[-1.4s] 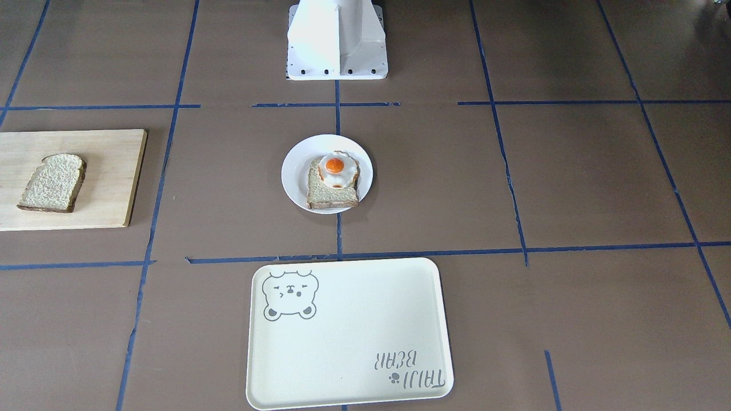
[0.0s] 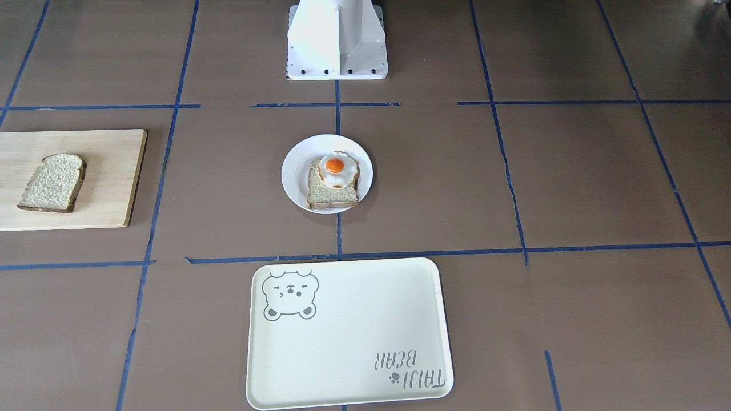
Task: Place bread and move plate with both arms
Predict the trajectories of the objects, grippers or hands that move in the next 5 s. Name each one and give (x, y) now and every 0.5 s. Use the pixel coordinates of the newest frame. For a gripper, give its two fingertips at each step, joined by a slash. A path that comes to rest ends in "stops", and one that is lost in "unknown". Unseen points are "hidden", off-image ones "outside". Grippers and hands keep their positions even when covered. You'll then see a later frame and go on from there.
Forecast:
robot's right gripper: outside outside outside outside outside (28, 173)/outside (44, 176)/(8, 176) (50, 181)/(17, 181) (47, 182)/(17, 181) (45, 182)/(19, 182) (41, 183)/(23, 182)

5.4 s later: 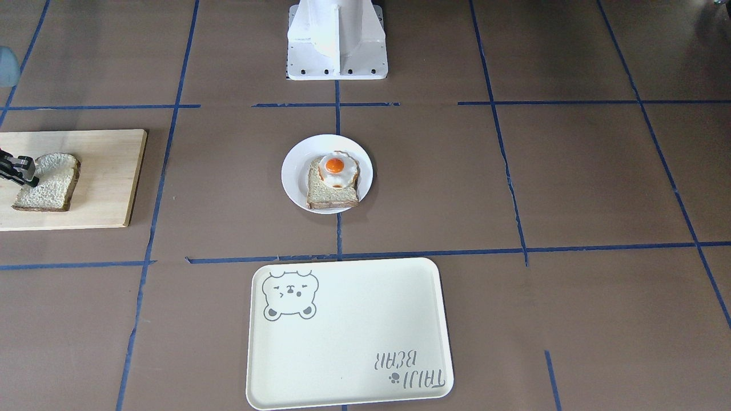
bread slice: (48, 183) (50, 183) (54, 184) (74, 183) (94, 183) (192, 175) (290, 167) (307, 168) (324, 169) (335, 170) (334, 170)
robot's right gripper: (36, 184)/(27, 184) (32, 184)/(30, 184) (35, 183)/(33, 183) (43, 174)/(41, 174) (67, 175)/(65, 176) (184, 175)/(182, 175) (296, 157)/(294, 157) (324, 162)/(322, 162) (321, 163)/(319, 163) (315, 166)/(313, 167) (324, 164)/(305, 168)

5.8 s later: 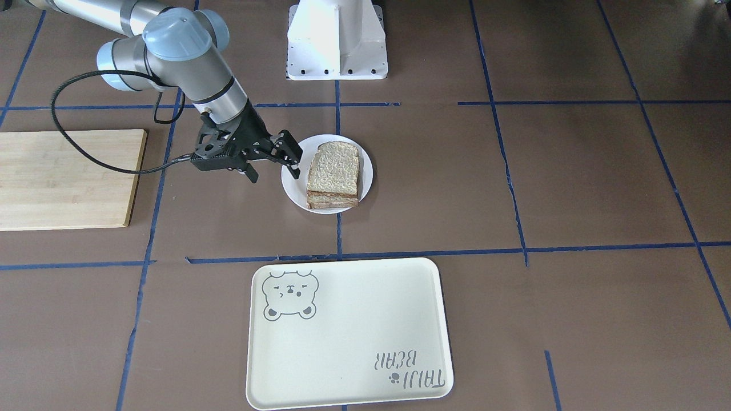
bread slice: (333, 170) (333, 170) (333, 170) (333, 170) (333, 170) (333, 170) (333, 170) (333, 170) (330, 170) (323, 168) (318, 175)
bread slice: (332, 184) (332, 184) (332, 184) (332, 184) (332, 184) (332, 184) (332, 184) (332, 184) (330, 185) (325, 184) (321, 193)
robot's left gripper: outside/(710, 160) (637, 172)/(605, 168) (528, 177)/(500, 174) (445, 170)/(424, 166) (396, 162)/(382, 159) (384, 170)/(374, 167) (376, 171)/(366, 168) (368, 168)/(359, 165) (361, 166)/(355, 164) (357, 162)/(354, 161) (348, 154)/(347, 154)
robot's right gripper: (277, 177)/(235, 180) (210, 174)/(160, 177) (134, 176)/(79, 184) (107, 172)/(52, 180) (106, 170)/(52, 178) (106, 170)/(52, 178) (106, 171)/(52, 179) (105, 171)/(51, 179) (105, 171)/(51, 179) (103, 172)/(48, 179) (86, 172)/(31, 180)

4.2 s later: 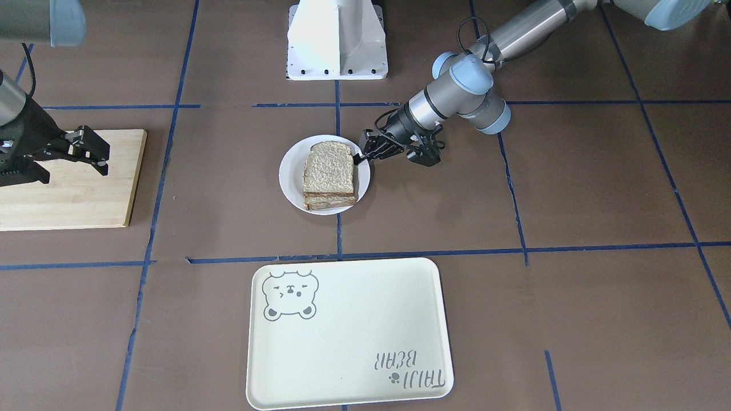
bread slice: (329, 170) (321, 168) (319, 186) (323, 220) (336, 262) (350, 304) (361, 339) stops
round white plate: (324, 175) (319, 172) (316, 190) (317, 224) (332, 264) (347, 305) (360, 339) (363, 342) stops
bread slice: (329, 185) (322, 184) (322, 204) (328, 239) (343, 279) (358, 320) (370, 354) stops
robot's left gripper: (360, 165)/(355, 164) (353, 159)/(351, 158) (346, 156)/(345, 155) (346, 191)/(345, 190) (369, 261)/(369, 261) (368, 292)/(368, 293) (384, 299)/(380, 302) (456, 279)/(435, 292) (600, 226)/(567, 237) outside/(697, 173) outside
robot's right gripper: (105, 171)/(51, 179) (100, 172)/(46, 180) (79, 172)/(23, 180) (62, 175)/(5, 183) (57, 175)/outside (57, 176)/outside (56, 175)/outside (54, 178)/outside (25, 176)/outside outside outside

